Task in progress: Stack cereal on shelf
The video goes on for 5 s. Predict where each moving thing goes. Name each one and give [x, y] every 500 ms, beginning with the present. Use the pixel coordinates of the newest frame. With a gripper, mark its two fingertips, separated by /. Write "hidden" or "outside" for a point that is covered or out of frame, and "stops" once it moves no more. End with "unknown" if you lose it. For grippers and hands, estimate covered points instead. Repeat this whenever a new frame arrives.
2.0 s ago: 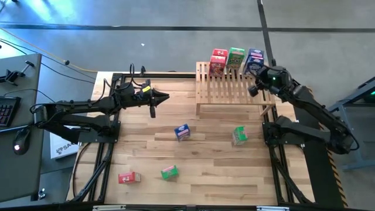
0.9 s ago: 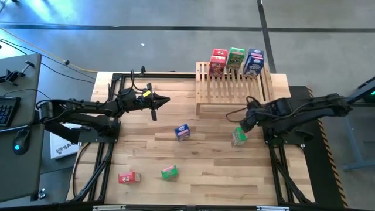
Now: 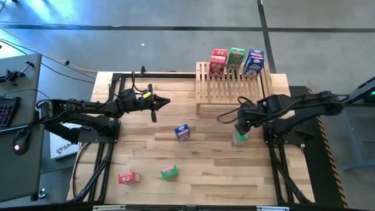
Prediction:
green cereal box: [240, 135] [240, 135] [240, 135] [239, 135] [236, 129] [225, 95] [226, 76] [234, 69] [233, 67] stops
robot's right gripper: [241, 128]/[250, 122] [238, 135]/[249, 130] [238, 137]/[250, 133] [237, 136]/[245, 134] [230, 135]/[235, 132] [227, 97]/[230, 91] [229, 77]/[231, 71] [237, 72]/[239, 66] [234, 69]/[237, 62] [233, 61]/[237, 53] [247, 70]/[249, 68]

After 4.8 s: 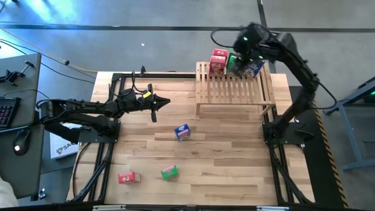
robot's right gripper: [235, 62]/[240, 56] [255, 79]/[255, 79] [258, 74]/[258, 74] [261, 69]/[261, 69] [262, 71]/[263, 71] [260, 70]/[260, 70] [263, 69]/[263, 69] [261, 71]/[261, 71] [264, 68]/[264, 68] [266, 70]/[266, 70] [224, 100]/[224, 100]

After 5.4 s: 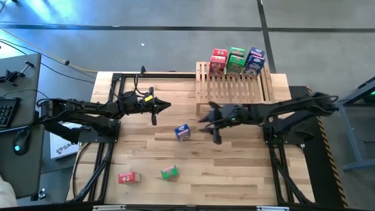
blue cereal box: [182, 132] [182, 132] [184, 131] [194, 124] [209, 113] [233, 94] [251, 78] [250, 75] [251, 74] stops
robot's right gripper: [199, 129]/[199, 122] [183, 134]/[182, 123] [184, 136]/[183, 127] [185, 132]/[184, 127] [219, 110]/[219, 104] [252, 92]/[254, 86] [252, 80]/[255, 75] [251, 77]/[254, 71] [253, 72]/[257, 64] [254, 81]/[255, 79] [252, 83]/[252, 83]

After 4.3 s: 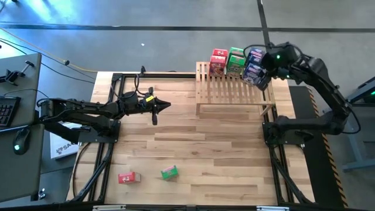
robot's left gripper: [171, 104]/[171, 105] [171, 104]/[171, 105] [171, 104]/[171, 105] [171, 104]/[171, 105] [171, 104]/[171, 105] [172, 111]/[172, 112] [171, 129]/[171, 129] [168, 130]/[168, 130] stops
robot's right gripper: [256, 72]/[260, 66] [253, 85]/[253, 85] [254, 80]/[254, 80] [255, 78]/[255, 78] [251, 84]/[251, 84] [220, 113]/[220, 113] [210, 137]/[210, 136] [194, 165]/[190, 154] [175, 175]/[171, 163] [175, 175]/[171, 163] [174, 175]/[171, 169]

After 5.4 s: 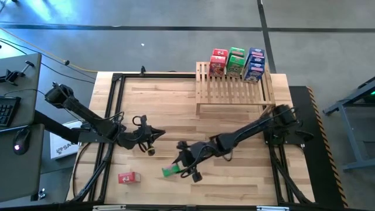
green cereal box: [171, 171] [204, 121] [228, 89] [231, 78] [232, 76] [233, 75] [233, 74] stops
robot's left gripper: [165, 132]/[166, 132] [170, 132]/[170, 133] [174, 128]/[175, 129] stops
robot's right gripper: [176, 172]/[173, 166] [207, 125]/[207, 117] [238, 87]/[240, 81] [234, 81]/[236, 75] [235, 77]/[240, 69] [235, 81]/[238, 75] [233, 81]/[234, 80] [235, 79]/[236, 78] [230, 86]/[230, 85] [230, 81]/[230, 80] [231, 80]/[231, 80]

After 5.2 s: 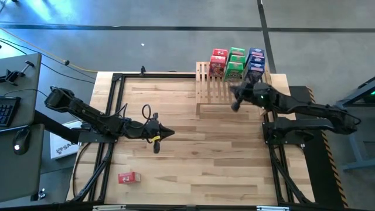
red cereal box: [129, 178] [129, 178] [129, 178] [129, 178] [128, 179] [125, 180] [124, 182] [128, 181] [146, 165] [177, 139] [182, 132]
robot's left gripper: [175, 132]/[175, 133] [166, 143]/[166, 144] [136, 155]/[137, 163] [126, 166]/[129, 178] [128, 169]/[130, 181] [124, 173]/[126, 185] [122, 176]/[124, 188] [125, 174]/[127, 185] [147, 160]/[147, 166] [178, 134]/[178, 138] [180, 129]/[180, 134]
robot's right gripper: [229, 86]/[229, 86] [216, 117]/[217, 116] [212, 123]/[212, 122] [212, 123]/[212, 122] [212, 123]/[212, 122] [212, 123]/[212, 122] [212, 123]/[212, 122] [212, 123]/[212, 122] [213, 124]/[213, 123] [208, 138]/[209, 131] [202, 140]/[203, 132]

